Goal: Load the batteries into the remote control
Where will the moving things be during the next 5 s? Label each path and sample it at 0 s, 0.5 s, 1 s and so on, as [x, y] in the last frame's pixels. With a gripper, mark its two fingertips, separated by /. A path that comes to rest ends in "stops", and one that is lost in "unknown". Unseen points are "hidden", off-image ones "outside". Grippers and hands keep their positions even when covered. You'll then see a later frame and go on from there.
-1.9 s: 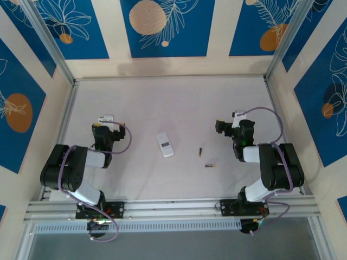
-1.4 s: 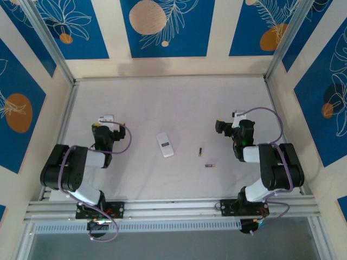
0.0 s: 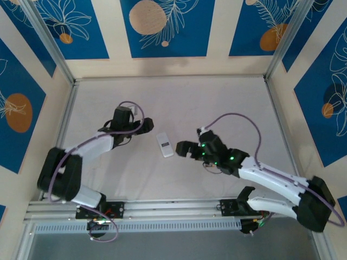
white remote control: [165, 145] [165, 145] [165, 145] [168, 153] stops
white battery cover: [168, 152] hidden hidden [175, 155] [175, 156] [176, 156] [175, 157] [175, 157] [175, 157] [176, 158] [178, 159]
robot's left gripper: [137, 127]/[151, 124] [155, 129]/[166, 126] [158, 137]/[167, 135] [152, 151]/[162, 148] [149, 144]/[158, 144] [149, 148]/[159, 150] stops
robot's right gripper: [179, 146]/[195, 149] [163, 156]/[180, 159] [161, 153]/[177, 157] [169, 152]/[183, 156] [176, 149]/[184, 152] [176, 154]/[183, 156] [176, 154]/[182, 157] [175, 156]/[181, 158] [177, 156]/[181, 158] stops

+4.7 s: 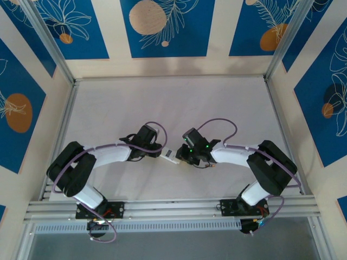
white battery cover: [176, 158] [179, 160] [181, 161] stops
robot's left gripper: [152, 148]/[159, 150] [152, 148]/[159, 150] [151, 147]/[159, 149] [148, 145]/[157, 147] [145, 139]/[162, 143] [142, 142]/[160, 145] stops
robot's right gripper: [178, 157]/[182, 159] [181, 159]/[186, 161] [184, 162]/[189, 164] [183, 161]/[188, 164] [186, 151]/[194, 153] [206, 146]/[210, 147] [197, 148]/[201, 150] [195, 152]/[200, 153] [196, 153]/[201, 155] [200, 153]/[205, 155] [202, 154]/[206, 155]

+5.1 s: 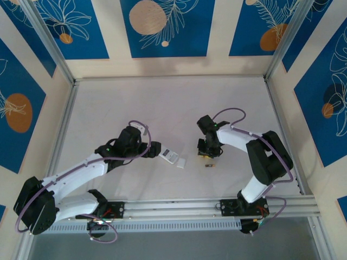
black and copper battery: [204, 154] [197, 152] [187, 138] [184, 141] [180, 146] [174, 156] [174, 161] stops
robot's right gripper: [202, 155]/[206, 156] [199, 155]/[200, 155] [187, 141]/[189, 140] [182, 143]/[184, 142] [179, 149]/[182, 148] [174, 157]/[176, 158] [172, 163]/[174, 164] [171, 159]/[173, 161] [171, 160]/[173, 162] stops

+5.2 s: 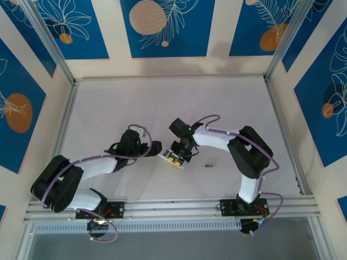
robot's left gripper: [144, 145]/[160, 145] [144, 146]/[159, 145] [148, 151]/[158, 152] [160, 159]/[166, 161] [172, 158]/[175, 159] [172, 160]/[176, 161] [173, 160]/[175, 161] [172, 161]/[174, 162] [173, 160]/[175, 161] [174, 159]/[176, 161] [173, 158]/[178, 161]
robot's right gripper: [171, 161]/[175, 163] [170, 159]/[174, 162] [174, 152]/[179, 154] [190, 146]/[196, 150] [192, 147]/[199, 151] [192, 148]/[199, 152] [192, 148]/[199, 152] [190, 150]/[197, 154] [187, 153]/[195, 156] stops

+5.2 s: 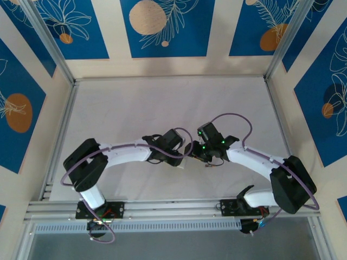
robot's left gripper: [173, 156]/[179, 160] [166, 151]/[171, 152] [164, 153]/[166, 153] [163, 154]/[165, 155] [162, 151]/[165, 152] [165, 151]/[168, 151] [166, 151]/[168, 151] [165, 152]/[168, 152] [166, 152]/[168, 152] [166, 152]/[168, 152] [165, 154]/[167, 154]
robot's right gripper: [186, 153]/[194, 156] [178, 152]/[189, 150] [170, 156]/[180, 151] [169, 159]/[181, 152] [171, 163]/[181, 155] [170, 160]/[180, 152] stops

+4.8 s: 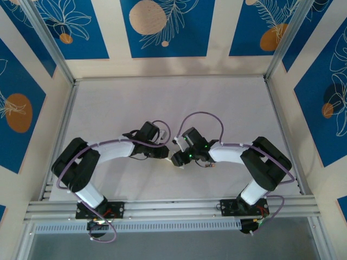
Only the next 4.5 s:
robot's left gripper: [165, 154]/[167, 154] [165, 154]/[167, 154] [165, 154]/[167, 154] [165, 153]/[168, 153] [166, 153]/[168, 153] [165, 153]/[168, 154] [165, 154]/[167, 154] [165, 153]/[167, 154] [161, 148]/[171, 149] [159, 147]/[173, 148]
robot's right gripper: [173, 160]/[180, 155] [173, 160]/[180, 154] [174, 157]/[183, 151] [174, 153]/[181, 154] [173, 157]/[173, 157] [171, 159]/[171, 160] [173, 160]/[173, 160] [173, 156]/[173, 157] [189, 149]/[195, 150] [208, 162]/[216, 166]

